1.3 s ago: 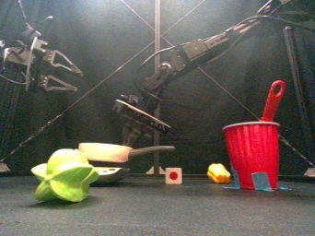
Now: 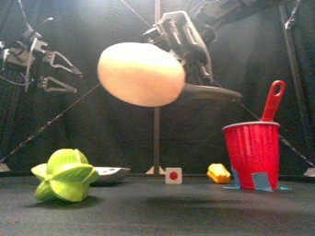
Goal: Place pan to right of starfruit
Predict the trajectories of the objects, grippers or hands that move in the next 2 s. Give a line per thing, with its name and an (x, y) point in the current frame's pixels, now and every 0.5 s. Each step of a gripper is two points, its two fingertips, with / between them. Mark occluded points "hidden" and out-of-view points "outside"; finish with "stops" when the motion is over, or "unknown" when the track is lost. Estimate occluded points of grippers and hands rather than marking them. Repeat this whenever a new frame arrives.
cream pan with gray handle: (150, 77) (214, 77) (247, 111) (261, 153) (265, 179)
right gripper: (167, 83)/(171, 86) (217, 90)/(220, 95) (240, 121)/(242, 125) (248, 149)/(249, 153) (249, 166)/(250, 169)

